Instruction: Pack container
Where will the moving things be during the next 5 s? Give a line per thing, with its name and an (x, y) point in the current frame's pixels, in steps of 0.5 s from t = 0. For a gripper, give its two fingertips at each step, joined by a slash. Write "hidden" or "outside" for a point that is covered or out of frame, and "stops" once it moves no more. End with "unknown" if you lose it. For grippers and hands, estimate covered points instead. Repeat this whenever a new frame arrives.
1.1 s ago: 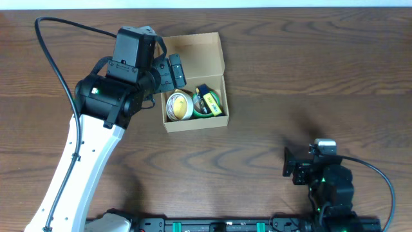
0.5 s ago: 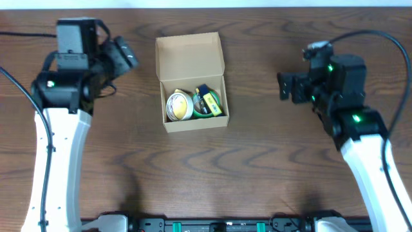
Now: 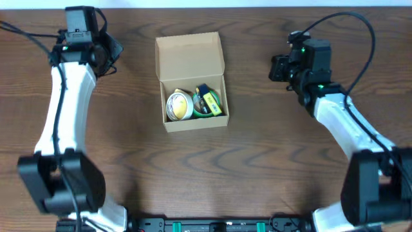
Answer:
cardboard box with hinged lid: (192, 82) (192, 82) (192, 82) (192, 80) (193, 87) (192, 103) (192, 106) (191, 106) stops
robot's left gripper: (109, 52)/(109, 52) (136, 65)/(137, 64) (160, 67)/(160, 67) (166, 66)/(166, 66) (166, 61)/(167, 61) (162, 73)/(162, 72) (141, 80)/(141, 80) (114, 81)/(114, 81) (102, 85)/(122, 78) (82, 110)/(118, 95) (82, 161)/(119, 149)
robot's right gripper: (273, 58)/(273, 58) (248, 62)/(248, 62) (227, 61)/(227, 61) (218, 57)/(218, 57) (220, 50)/(220, 50) (216, 68)/(216, 68) (195, 102)/(195, 102) (192, 117)/(192, 117) (188, 114)/(188, 114) (215, 117)/(243, 98) (276, 154)/(309, 136)

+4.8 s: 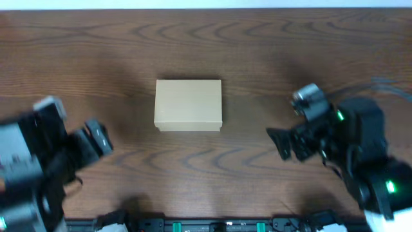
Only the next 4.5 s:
robot's left gripper: (66, 143)/(104, 127) (97, 177)/(134, 172) (88, 179)/(126, 171) (88, 157)/(125, 152) (100, 160)/(133, 156) (103, 162)/(136, 160) stops
robot's right gripper: (268, 129)/(300, 111) (275, 159)/(308, 141) (273, 159)/(304, 143) (272, 159)/(304, 143) (272, 159)/(304, 143) (272, 159)/(304, 143) (272, 159)/(304, 143) (288, 154)/(325, 143) (280, 161)/(312, 151) (278, 162)/(309, 156)

